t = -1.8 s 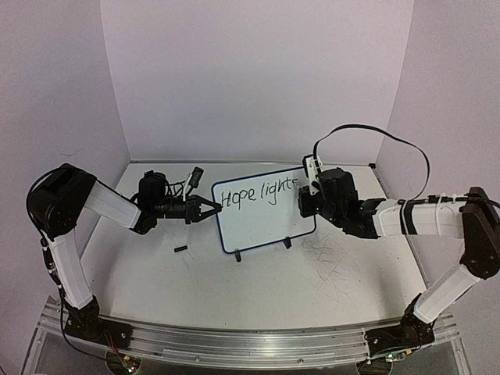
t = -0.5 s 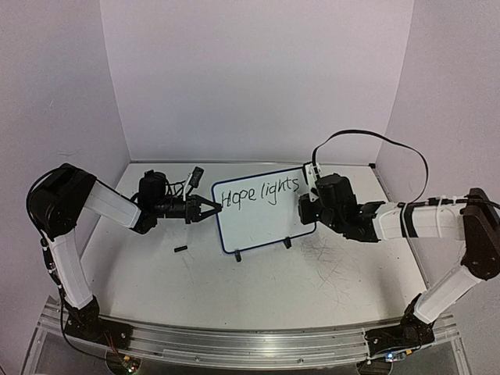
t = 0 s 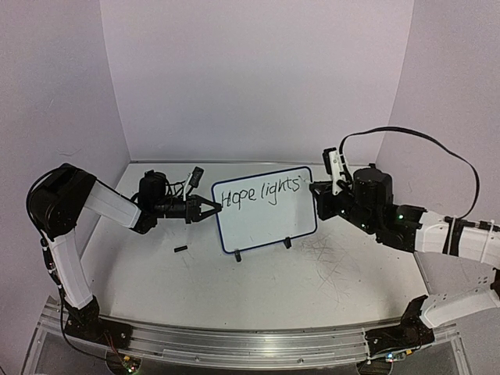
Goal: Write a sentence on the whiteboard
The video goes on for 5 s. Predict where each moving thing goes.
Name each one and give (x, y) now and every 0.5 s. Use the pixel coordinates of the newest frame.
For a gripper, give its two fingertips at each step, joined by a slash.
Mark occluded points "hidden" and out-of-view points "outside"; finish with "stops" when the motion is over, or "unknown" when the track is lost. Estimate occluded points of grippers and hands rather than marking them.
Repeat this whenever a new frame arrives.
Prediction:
whiteboard marker: (308, 182) (268, 217) (252, 220) (244, 221) (235, 218) (237, 220) (237, 225) (239, 232) (239, 233) (235, 228) (235, 230)
right gripper: (312, 184)/(309, 187) (273, 217)/(271, 221) (257, 220)/(255, 224) (250, 221)/(248, 225) (240, 219)/(238, 223) (242, 221)/(240, 225) (242, 226)/(239, 230) (244, 232)/(241, 236) (244, 234)/(242, 237) (240, 229)/(237, 233) (240, 230)/(237, 234)

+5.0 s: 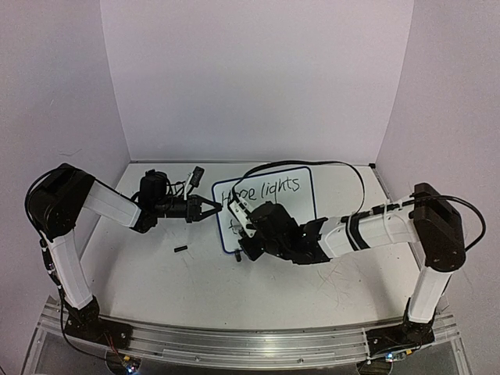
whiteboard marker: (235, 230) (246, 216) (241, 219) (241, 220) (242, 224) (243, 227) (243, 229) (244, 229) (245, 229) stops
right gripper: (240, 230)/(237, 234) (250, 218)/(248, 222) (246, 221)/(244, 225) (246, 222)/(244, 225) (247, 226)/(245, 229) (248, 229)/(245, 233) (248, 230)/(246, 234) stops

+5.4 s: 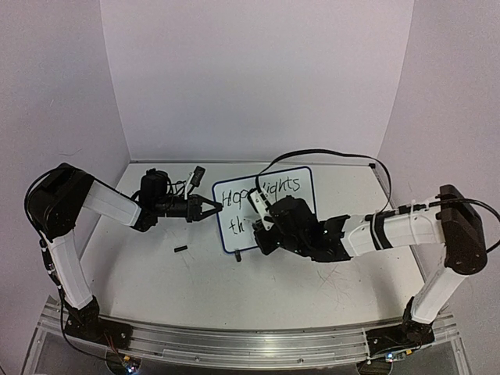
whiteboard marker: (251, 221) (249, 226) (251, 226) (253, 225) (253, 224) (251, 223) (249, 226) (262, 229) (269, 217) (265, 219) (265, 221)
right gripper: (255, 222)/(252, 226) (254, 227)/(252, 231) (255, 227)/(252, 231) (257, 226)/(255, 230) (257, 225)/(254, 229) (255, 224)/(253, 228) (253, 226)/(251, 230) (266, 230)/(264, 234) (273, 218)/(271, 222) (269, 220)/(267, 224) (268, 222)/(266, 226)

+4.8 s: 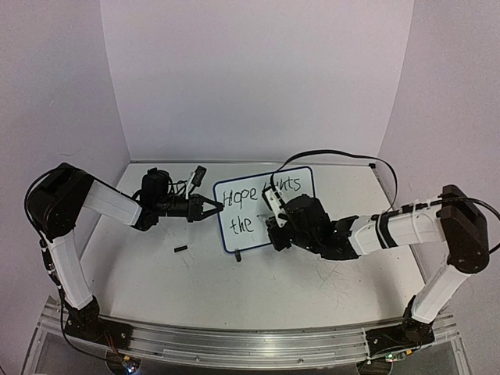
right gripper: (268, 219)/(266, 223) (269, 226)/(267, 230) (270, 228)/(268, 232) (269, 223)/(267, 227) (268, 221)/(265, 225) (268, 224)/(266, 228) (270, 227)/(267, 231) (270, 226)/(268, 230) (274, 220)/(271, 224) (276, 223)/(273, 227) (277, 222)/(275, 226)

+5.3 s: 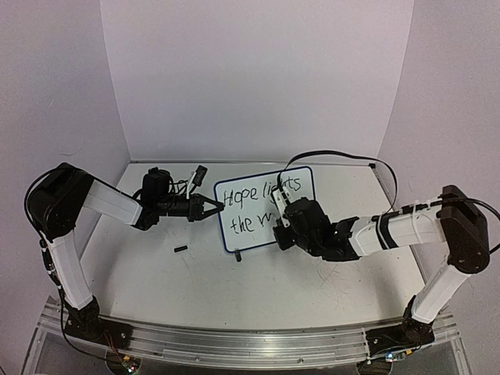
whiteboard marker: (273, 217) (281, 213) (282, 216) (282, 215) (280, 217) (280, 222) (283, 218) (282, 216) (287, 222) (291, 209) (288, 213)
right gripper: (278, 219)/(276, 223) (285, 214)/(283, 218) (286, 217)/(284, 220) (285, 216)/(283, 220) (284, 218)/(281, 222) (284, 223)/(281, 227) (287, 220)/(284, 223) (286, 216)/(284, 220) (290, 223)/(287, 227) (295, 210)/(292, 214) (292, 213)/(290, 217)

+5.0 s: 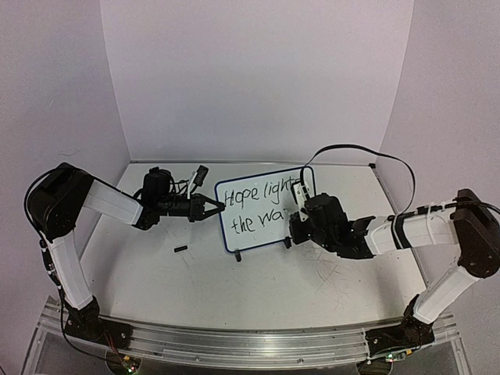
whiteboard marker: (288, 213) (287, 213) (289, 217) (292, 216) (293, 212) (296, 222) (289, 230) (298, 223) (300, 222) (303, 218) (308, 208)
left gripper: (225, 205)/(225, 209) (225, 205)/(225, 209) (225, 205)/(225, 209) (225, 205)/(225, 209) (225, 205)/(225, 209) (225, 205)/(225, 209) (225, 205)/(225, 209) (225, 205)/(225, 209) (225, 205)/(225, 209) (220, 201)/(220, 205) (210, 193)/(210, 197)
right gripper: (292, 213)/(290, 217) (291, 215)/(289, 219) (293, 218)/(291, 222) (295, 217)/(293, 221) (296, 212)/(294, 216) (299, 223)/(296, 226) (292, 230)/(290, 234) (301, 223)/(299, 227) (303, 222)/(301, 226) (306, 218)/(304, 222) (312, 209)/(310, 213)

